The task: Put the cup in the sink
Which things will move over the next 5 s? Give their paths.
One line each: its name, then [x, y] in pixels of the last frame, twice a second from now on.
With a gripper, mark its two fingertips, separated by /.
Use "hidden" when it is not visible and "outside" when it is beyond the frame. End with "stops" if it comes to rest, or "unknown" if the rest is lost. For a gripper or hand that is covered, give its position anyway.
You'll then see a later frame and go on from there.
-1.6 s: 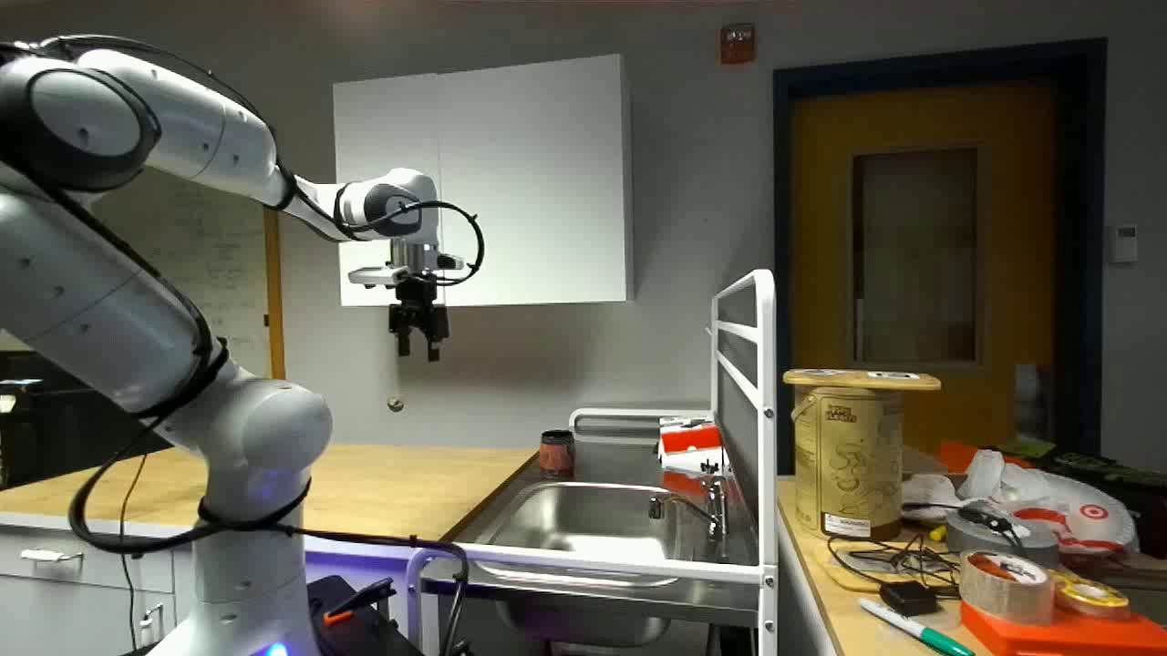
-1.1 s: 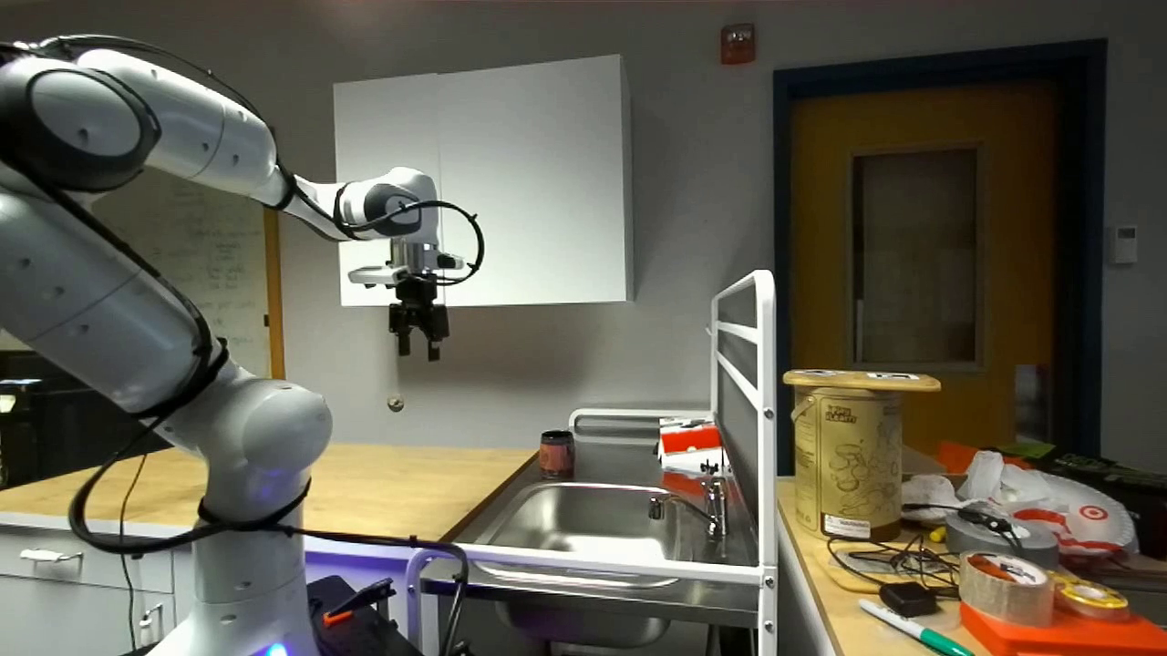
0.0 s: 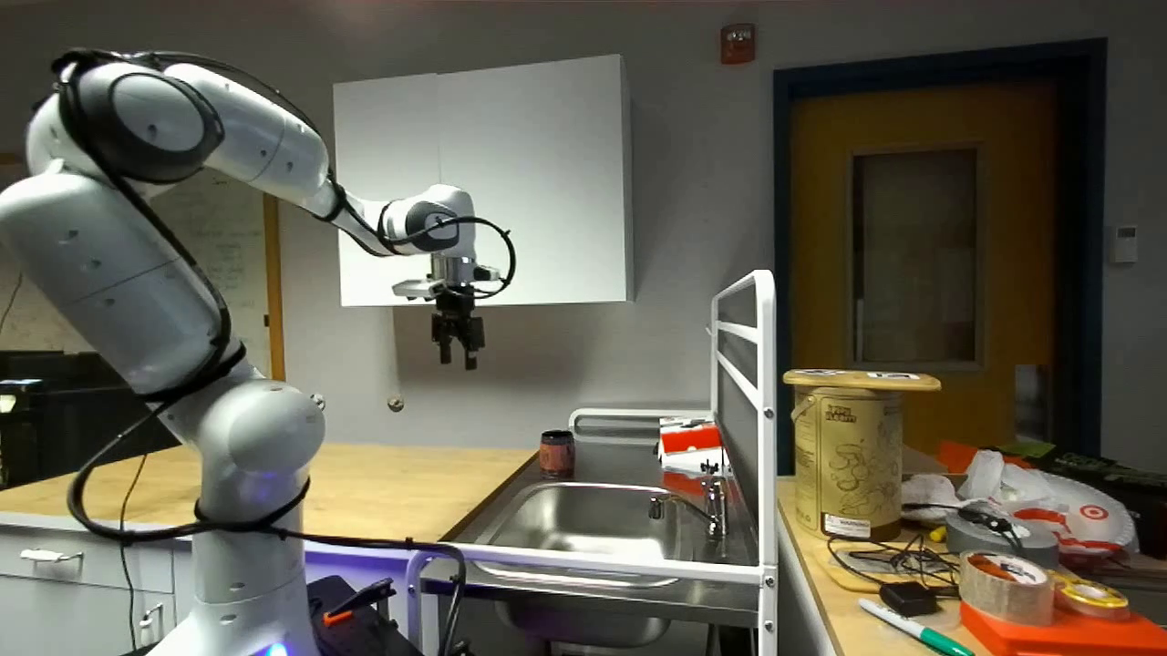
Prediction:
gripper: [471, 367]/[447, 362] [521, 383]/[503, 378] [541, 396]/[526, 391] [558, 411]/[545, 406] [573, 422]/[562, 415] [581, 411]/[572, 404] [563, 435]/[553, 430] [548, 454]/[539, 450] [546, 448]/[543, 447] [548, 438]/[548, 438] [558, 429]/[557, 428]

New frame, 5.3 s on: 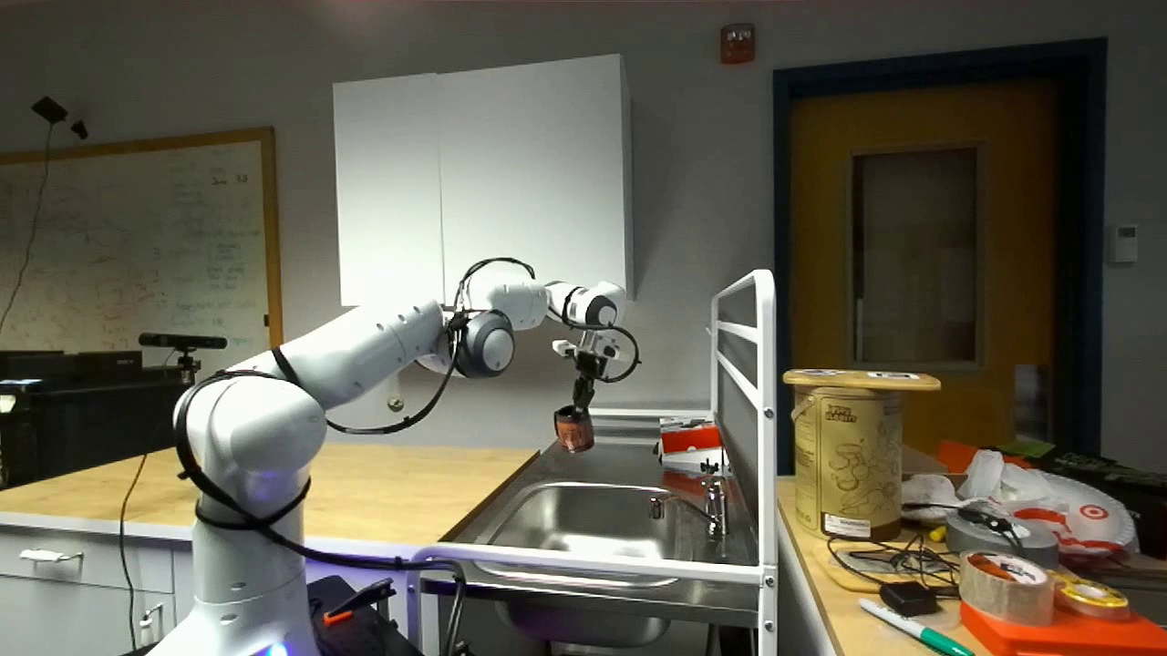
orange and black cup: [574, 430] [593, 432] [602, 443] [600, 460] [600, 466] [600, 473] [558, 507] [528, 533] [526, 539] [532, 528] [542, 508]
gripper: [575, 419]/[575, 418] [601, 413]/[601, 412] [600, 429]/[600, 429] [596, 453]/[596, 452] [592, 457]/[593, 456] [591, 470]/[592, 468] [560, 504]/[562, 502] [506, 540]/[509, 539] [503, 552]/[506, 551] [516, 520]/[518, 518] [524, 499]/[525, 497]

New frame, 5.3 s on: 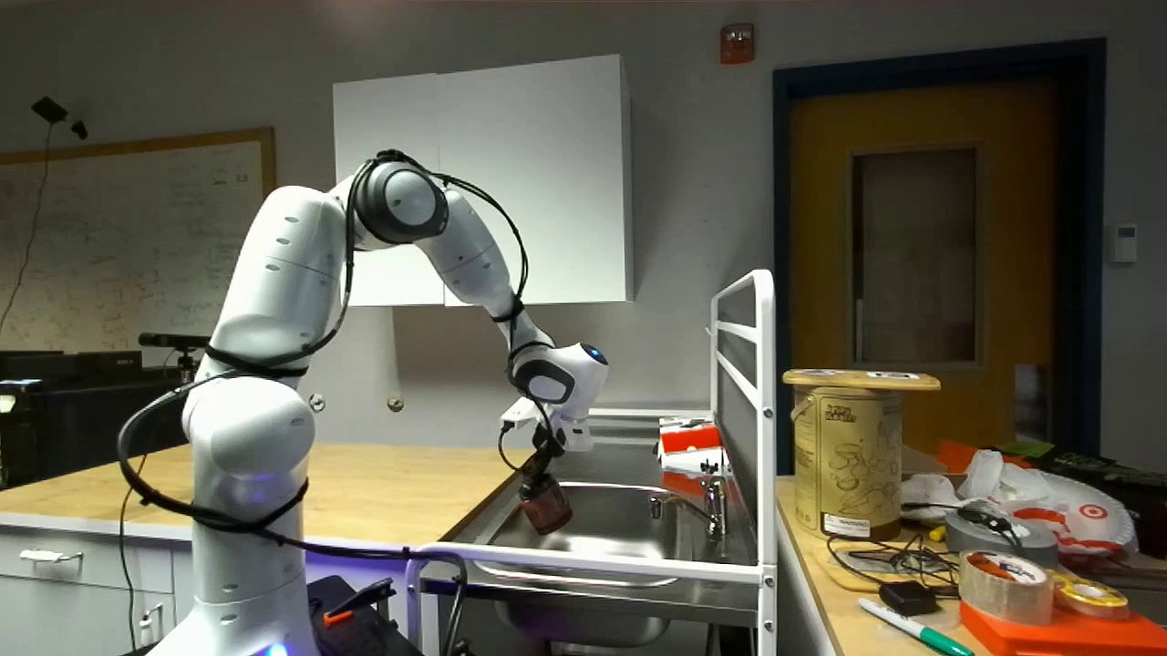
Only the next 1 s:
orange and black cup: [545, 505] [555, 528] [564, 551]
gripper: [524, 495]/[526, 493] [536, 491]/[537, 490] [548, 498]/[549, 496]

